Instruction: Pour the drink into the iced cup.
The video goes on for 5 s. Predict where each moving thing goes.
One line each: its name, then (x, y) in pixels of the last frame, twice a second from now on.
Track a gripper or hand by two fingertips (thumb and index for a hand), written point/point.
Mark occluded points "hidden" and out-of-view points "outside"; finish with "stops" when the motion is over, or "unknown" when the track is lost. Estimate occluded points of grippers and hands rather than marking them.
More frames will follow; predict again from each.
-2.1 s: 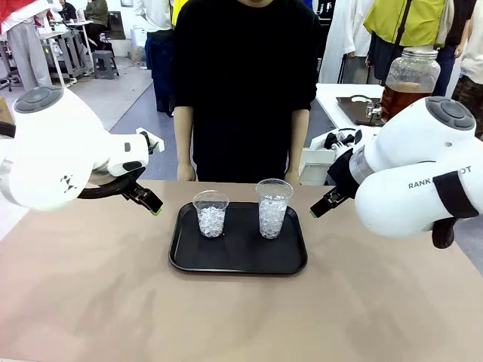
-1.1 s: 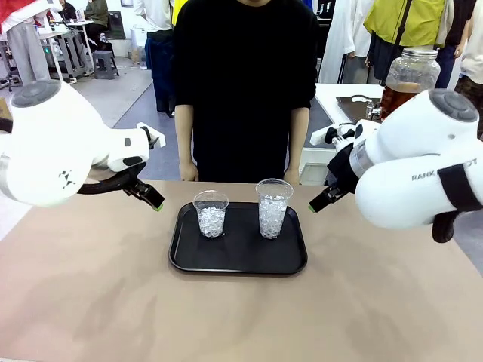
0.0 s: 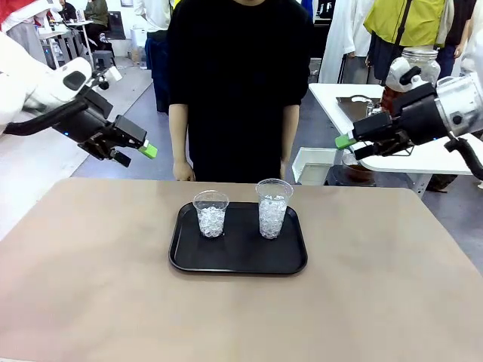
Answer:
hand on the left: (193, 180)/(188, 183) (185, 181)/(180, 186) (183, 181)/(178, 186) (184, 182)/(180, 187) (186, 181)/(181, 187) (192, 180)/(187, 185) (201, 180)/(196, 182) (207, 179)/(202, 181) (209, 179)/(205, 181) stops
hand on the right: (279, 180)/(281, 186) (266, 176)/(268, 183) (270, 178)/(272, 184) (271, 179)/(274, 185) (273, 179)/(276, 185) (278, 180)/(282, 185) (286, 182)/(290, 184) (314, 155)/(320, 159) (316, 142)/(321, 153) (299, 144)/(300, 163) (281, 146)/(278, 174)
robot's left gripper: (153, 154)/(130, 162) (150, 153)/(129, 164) (147, 148)/(126, 162) (128, 132)/(117, 157) (125, 136)/(121, 164) (129, 135)/(128, 166) stops
robot's right gripper: (355, 157)/(338, 143) (352, 162)/(338, 145) (354, 164)/(341, 143) (359, 162)/(356, 130) (359, 171)/(363, 136) stops

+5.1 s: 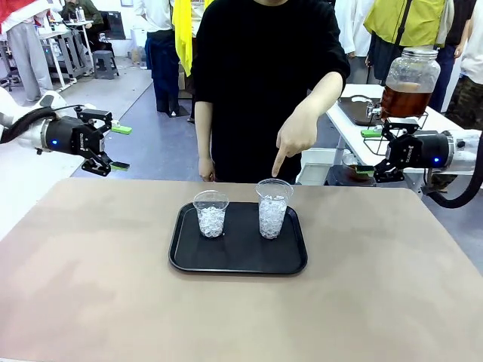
hand on the left: (214, 179)/(209, 181) (211, 179)/(206, 181) (204, 180)/(198, 182) (196, 180)/(191, 184) (189, 181)/(184, 186) stops
robot's right gripper: (356, 169)/(361, 134) (356, 169)/(361, 135) (350, 170)/(358, 150) (349, 173)/(358, 166) (348, 174)/(358, 166) (336, 179)/(347, 185) (331, 175)/(339, 192) (323, 178)/(330, 195) (324, 178)/(331, 195) (322, 185)/(329, 202) (311, 195)/(315, 213)

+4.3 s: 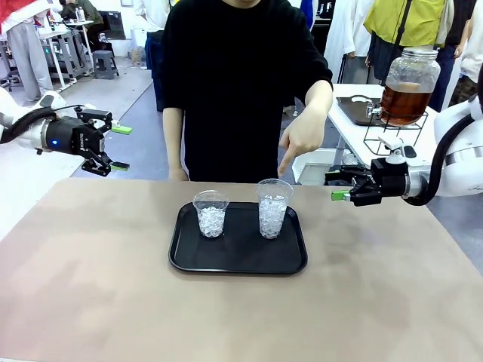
hand on the left: (188, 182)/(183, 187) (188, 182)/(183, 187) (189, 182)/(183, 187) (189, 182)/(183, 187) (189, 182)/(184, 187) (189, 182)/(184, 187) (189, 182)/(184, 187) (190, 182)/(185, 187) (194, 182)/(189, 187) (201, 181)/(196, 186) (208, 180)/(202, 184)
hand on the right: (282, 147)/(280, 176) (283, 147)/(281, 175) (284, 147)/(282, 175) (286, 148)/(282, 175) (284, 155)/(281, 178) (280, 166)/(280, 181) (276, 177)/(279, 185) (277, 179)/(280, 186) (281, 180)/(284, 186) (289, 181)/(292, 185) (293, 182)/(296, 184)
robot's right gripper: (324, 179)/(331, 196) (315, 193)/(320, 211) (305, 197)/(309, 218) (293, 208)/(297, 229) (289, 206)/(291, 225) (283, 207)/(286, 227) (279, 201)/(280, 220) (275, 199)/(276, 217) (268, 200)/(270, 218) (264, 202)/(265, 220) (261, 203)/(261, 221)

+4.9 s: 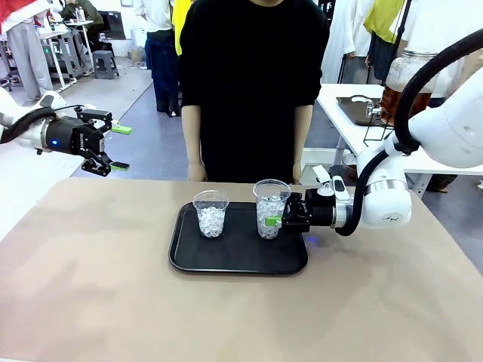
tall clear plastic cup with ice: (270, 209) (269, 210) (267, 209) (264, 182) (259, 156) stops
hand on the right: (293, 182)/(296, 184) (296, 181)/(299, 184) (298, 181)/(301, 184) (298, 181)/(301, 184) (298, 181)/(301, 184) (294, 181)/(298, 184) (284, 153)/(281, 147) (256, 127)/(274, 121) (240, 127)/(272, 133) (241, 131)/(270, 144) (242, 131)/(269, 144)
robot's right gripper: (261, 203)/(262, 221) (257, 206)/(258, 221) (256, 206)/(256, 218) (255, 181)/(254, 192) (247, 150)/(247, 159) stops

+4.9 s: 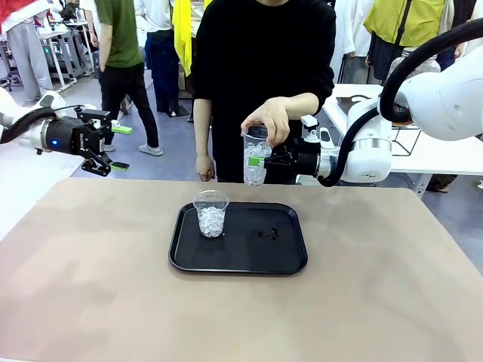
tall clear plastic cup with ice: (257, 155) (258, 155) (259, 155) (259, 153) (261, 151) (263, 152) (264, 152) (266, 150) (286, 138) (314, 130) (336, 133)
hand on the left: (214, 177)/(208, 180) (213, 178)/(208, 181) (212, 178)/(207, 181) (210, 178)/(206, 181) (209, 179)/(205, 181) (210, 179)/(204, 181) (209, 180)/(204, 182) (215, 178)/(210, 182) (263, 165)/(259, 171) (315, 143)/(312, 150) (349, 126)/(348, 135)
hand on the right: (242, 131)/(269, 144) (243, 131)/(269, 144) (244, 131)/(269, 144) (244, 129)/(269, 141) (246, 126)/(271, 139) (248, 126)/(273, 139) (248, 128)/(274, 139) (251, 127)/(276, 137) (274, 120)/(299, 124) (304, 116)/(328, 116) (327, 120)/(350, 119)
robot's right gripper: (247, 151)/(246, 159) (247, 151)/(246, 158) (248, 150)/(248, 159) (262, 149)/(262, 160) (296, 155)/(297, 167) (318, 163)/(322, 177) (324, 166)/(328, 180) stops

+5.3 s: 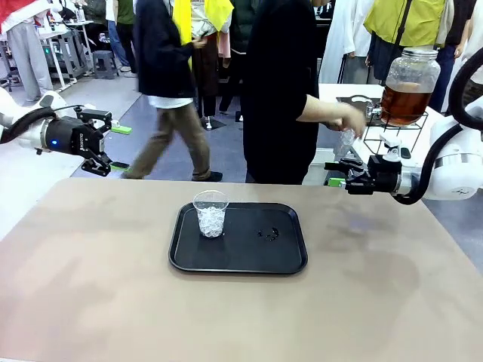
tall clear plastic cup with ice: (347, 138) (353, 132) (356, 130) stops
hand on the left: (358, 128)/(361, 137) (377, 97)/(381, 93) (375, 99)/(379, 95) (377, 100)/(381, 95) (379, 100)/(383, 94) (379, 100)/(383, 95) (379, 100)/(383, 96) (379, 100)/(383, 96) (378, 101)/(382, 96) (376, 102)/(380, 97) (374, 103)/(378, 98)
hand on the right: (337, 127)/(358, 125) (346, 122)/(365, 120) stops

